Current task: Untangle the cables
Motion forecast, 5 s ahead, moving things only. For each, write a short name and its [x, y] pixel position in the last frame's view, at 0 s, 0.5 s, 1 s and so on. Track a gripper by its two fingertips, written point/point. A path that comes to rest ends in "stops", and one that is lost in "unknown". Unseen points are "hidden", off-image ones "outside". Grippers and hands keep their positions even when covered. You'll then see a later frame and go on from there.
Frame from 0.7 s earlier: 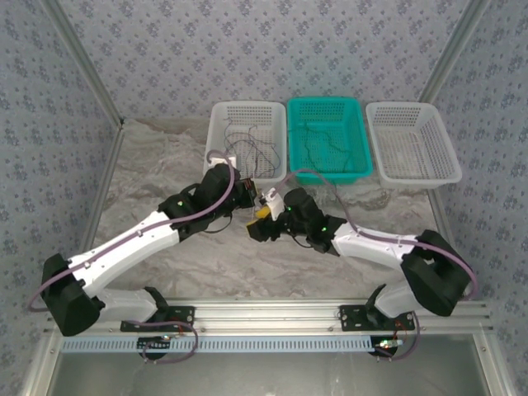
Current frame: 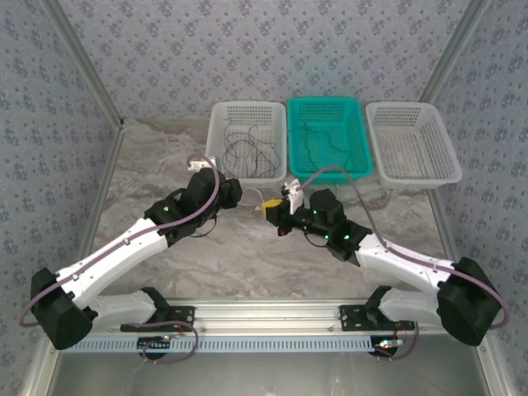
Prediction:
thin white cable: [264, 200] [340, 164] [421, 140] [450, 120] [432, 126] [410, 140] [393, 157] [392, 161] [392, 161] [392, 161] [395, 156]
robot's left gripper: [224, 187]/[236, 185] [226, 191]/[243, 189] [230, 192]/[247, 190] [234, 191]/[250, 189] [235, 192]/[252, 190] [236, 192]/[253, 190] [243, 193]/[260, 193] [268, 200]/[288, 211] [266, 198]/[289, 211] [263, 196]/[287, 209] [262, 196]/[286, 209]
robot's right gripper: [263, 206]/[263, 206] [347, 144]/[347, 144] [427, 129]/[427, 129] [441, 108]/[441, 108] [426, 110]/[426, 110] [406, 125]/[413, 143] [370, 142]/[387, 156] [372, 182]/[391, 192] [379, 189]/[389, 193] [384, 192]/[385, 193] [391, 167]/[392, 167]

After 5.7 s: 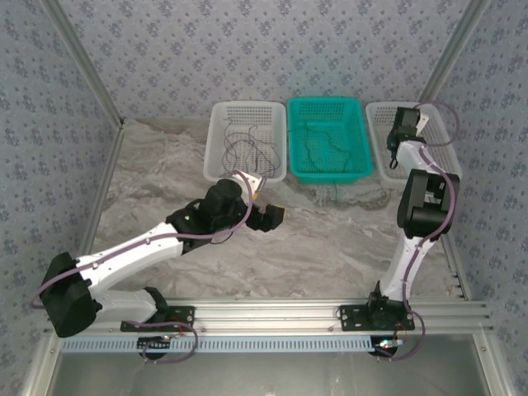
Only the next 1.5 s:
robot's left gripper: [257, 197]/[282, 209] [193, 184]/[227, 188] [139, 204]/[171, 200] [148, 197]/[177, 194]
robot's right gripper: [402, 137]/[414, 143] [377, 158]/[396, 164] [382, 199]/[401, 206] [360, 189]/[389, 194]

